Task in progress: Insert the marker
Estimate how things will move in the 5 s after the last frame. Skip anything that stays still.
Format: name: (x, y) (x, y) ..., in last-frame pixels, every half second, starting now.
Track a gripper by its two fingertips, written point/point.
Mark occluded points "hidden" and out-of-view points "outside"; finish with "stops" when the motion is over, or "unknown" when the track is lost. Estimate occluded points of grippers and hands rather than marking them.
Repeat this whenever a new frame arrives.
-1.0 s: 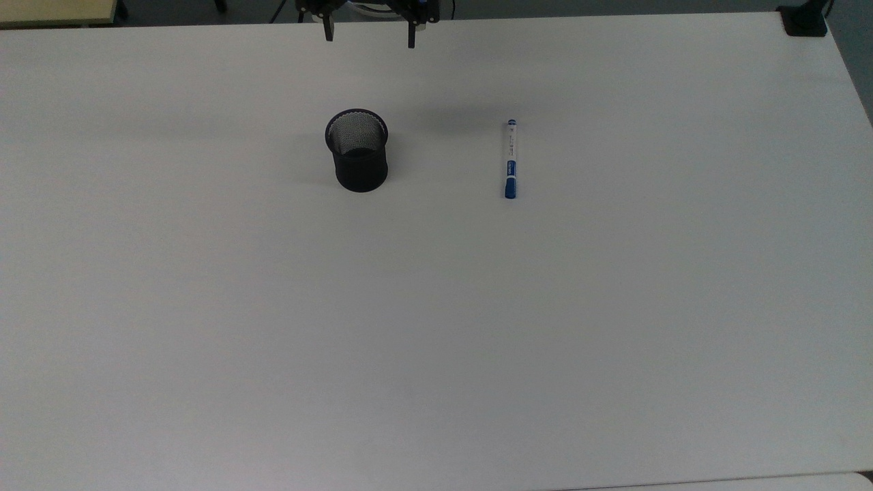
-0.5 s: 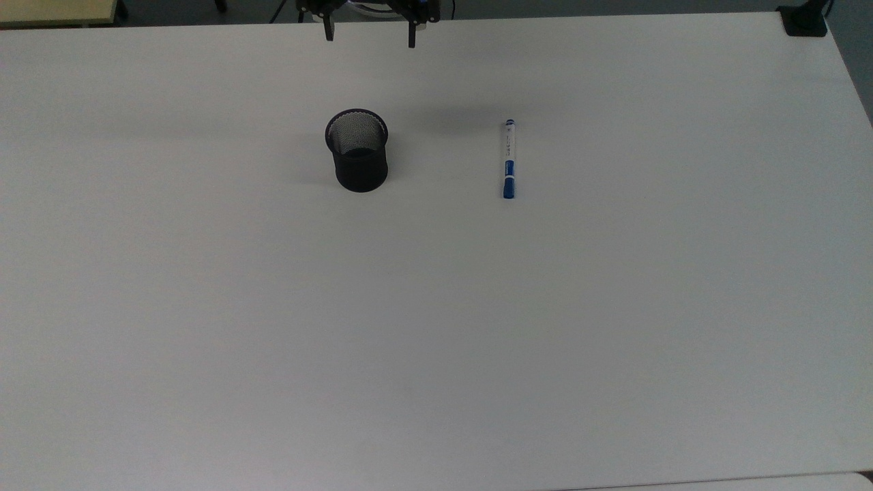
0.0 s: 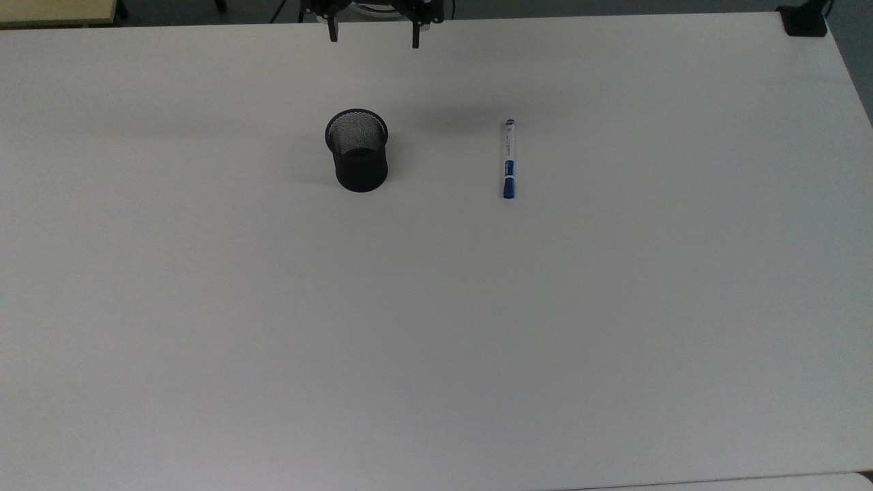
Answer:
blue and white marker: (509, 160) (509, 160) (509, 160) (509, 160) (509, 160) (509, 160) (500, 166) (444, 155) (365, 139) (340, 141) hidden
gripper: (339, 37)/(413, 44) (377, 54)/(446, 56) (411, 103)/(473, 101) (444, 142)/(499, 140) (476, 165)/(518, 164) (495, 182)/(523, 182) (507, 189)/(517, 189) (440, 179)/(451, 181) (341, 148)/(352, 151) (323, 156)/(334, 160) (326, 162)/(344, 167)

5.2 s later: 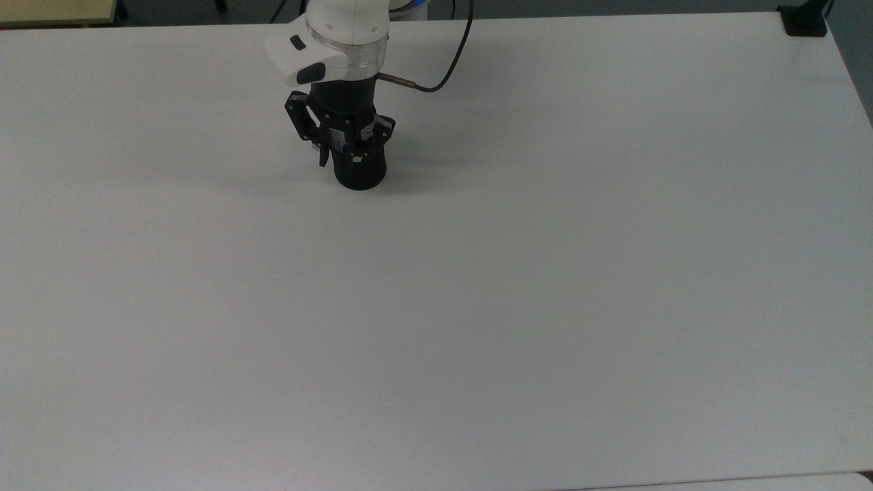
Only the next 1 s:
gripper: (325, 162)/(348, 169) (328, 152)/(377, 166) (338, 98)/(398, 110)

